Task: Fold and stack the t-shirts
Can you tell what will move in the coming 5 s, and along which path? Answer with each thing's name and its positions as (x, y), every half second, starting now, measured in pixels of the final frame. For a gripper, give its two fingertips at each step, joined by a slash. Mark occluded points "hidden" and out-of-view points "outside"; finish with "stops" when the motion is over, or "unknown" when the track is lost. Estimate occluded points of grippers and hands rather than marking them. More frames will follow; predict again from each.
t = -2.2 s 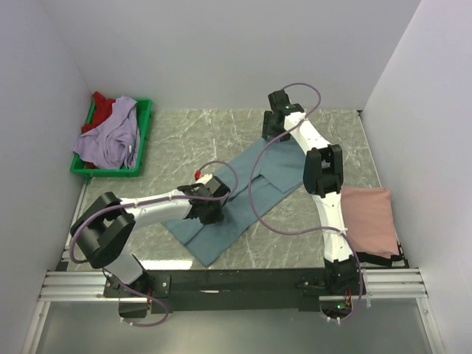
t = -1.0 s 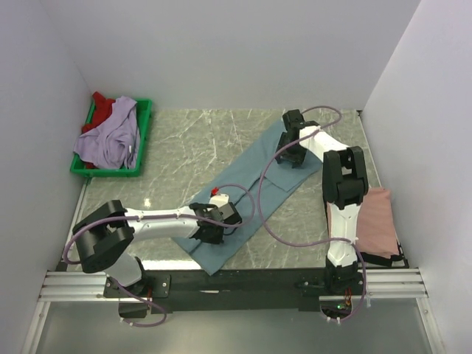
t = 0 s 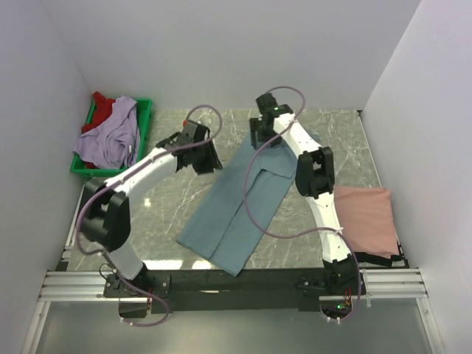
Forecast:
blue-grey t-shirt: (243, 200) (241, 201) (240, 198) (240, 198) (238, 195) (231, 191) (222, 190) stops
robot's left gripper: (214, 171)/(222, 168) (208, 151)/(217, 147) (220, 137)/(228, 133) (234, 144)/(240, 141) (235, 142)/(235, 142) (211, 140)/(211, 140) (186, 146)/(192, 139) (161, 160)/(165, 156) (191, 225)/(191, 225) (189, 255)/(189, 255) (183, 259)/(185, 257)
robot's right gripper: (254, 148)/(269, 147) (240, 151)/(256, 148) (263, 131)/(279, 135) (285, 157)/(298, 163) (287, 156)/(299, 162) (284, 147)/(296, 153) (279, 153)/(291, 158) (263, 205)/(272, 207) (245, 244)/(251, 245) (250, 259)/(255, 261) (252, 259)/(258, 261)

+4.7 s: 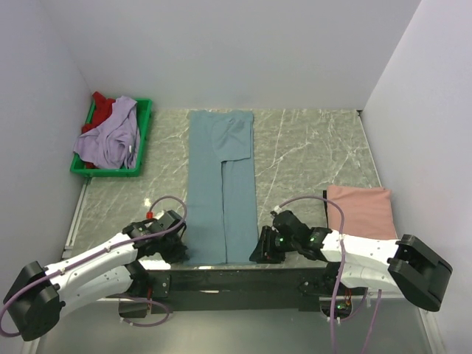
blue-grey t-shirt: (222, 190) (222, 190) (222, 190) (222, 190) (222, 190) (222, 190) (222, 190) (222, 183) (223, 173) (223, 164) (223, 160)
robot's left gripper: (187, 258)/(187, 257) (177, 259)/(185, 253) (174, 267)/(181, 262) (178, 265)/(184, 261) (178, 265)/(186, 259) (184, 263)/(185, 262) (186, 262)/(186, 262) (191, 256)/(191, 256) (202, 208)/(202, 208) (202, 175)/(202, 175) (195, 165)/(195, 165)
robot's right gripper: (250, 259)/(256, 261) (256, 259)/(263, 261) (256, 261)/(264, 263) (255, 260)/(261, 262) (254, 260)/(260, 262) (253, 259)/(259, 262) (257, 262)/(257, 262) (261, 256)/(261, 256) (246, 206)/(246, 206) (248, 174)/(248, 174) (254, 165)/(254, 165)

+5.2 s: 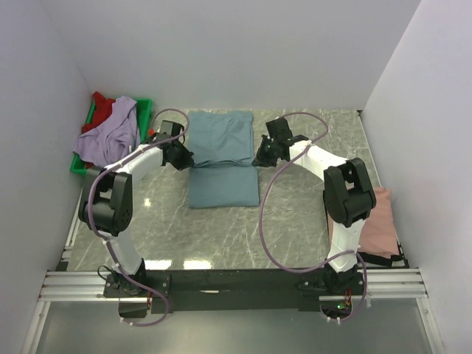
robot's left gripper: (193, 164)/(193, 164) (186, 163)/(194, 154) (207, 155)/(207, 155) (205, 162)/(205, 162) (197, 162)/(197, 162) (192, 157)/(193, 156) (200, 202)/(200, 202) (188, 198)/(189, 198) (185, 211)/(191, 205) (187, 208)/(192, 203) (193, 204)/(193, 204)
robot's right gripper: (254, 164)/(254, 164) (251, 156)/(259, 160) (241, 158)/(248, 160) (243, 165)/(249, 167) (249, 163)/(254, 166) (250, 165)/(255, 168) (245, 197)/(250, 199) (256, 199)/(261, 202) (258, 202)/(264, 205) (254, 202)/(259, 205) (256, 203)/(256, 203)

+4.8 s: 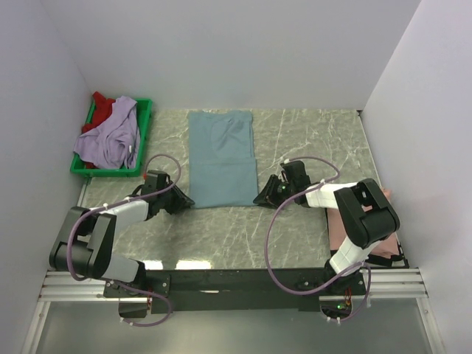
blue-grey t-shirt: (223, 160) (224, 168) (228, 182) (229, 179) (229, 166) (227, 155) (227, 155) (227, 155) (227, 154) (233, 155) (261, 159)
robot's left gripper: (190, 206)/(193, 203) (193, 208)/(193, 208) (196, 231)/(196, 231) (199, 215)/(199, 215) (197, 160)/(197, 160) (194, 137)/(198, 131) (185, 133)/(190, 127) (199, 151)/(201, 148) (199, 154)/(201, 152) (199, 150)/(201, 148) (196, 145)/(198, 144)
robot's right gripper: (254, 201)/(257, 204) (259, 206)/(259, 206) (266, 232)/(266, 232) (269, 211)/(269, 211) (264, 160)/(264, 160) (250, 126)/(258, 130) (262, 135)/(274, 143) (254, 149)/(266, 154) (247, 151)/(256, 154) (249, 152)/(249, 152) (288, 161)/(288, 161)

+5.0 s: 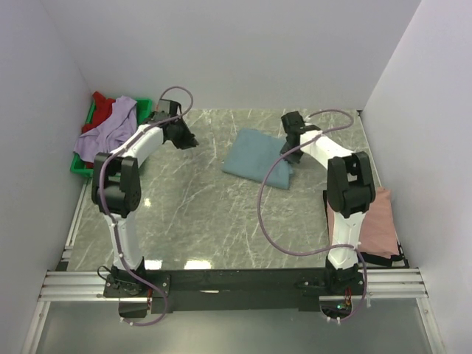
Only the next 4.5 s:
blue-grey t-shirt: (260, 159) (296, 165) (330, 169) (358, 171) (370, 172) (371, 175) (366, 210) (364, 226) stops
robot's left gripper: (196, 145)/(198, 144) (199, 144)/(201, 143) (204, 146)/(206, 145) (205, 145)/(206, 144) (205, 145)/(206, 144) (205, 146)/(207, 145) (213, 154)/(214, 153) (211, 152)/(213, 151) (192, 160)/(195, 158) (181, 169)/(185, 168)
robot's right gripper: (288, 161)/(288, 161) (323, 168)/(323, 168) (360, 168)/(360, 168) (377, 159)/(377, 159) (383, 153)/(383, 153) (390, 159)/(390, 159) (377, 196)/(388, 218) (358, 191)/(374, 213) (283, 160)/(305, 171) (264, 161)/(286, 167)

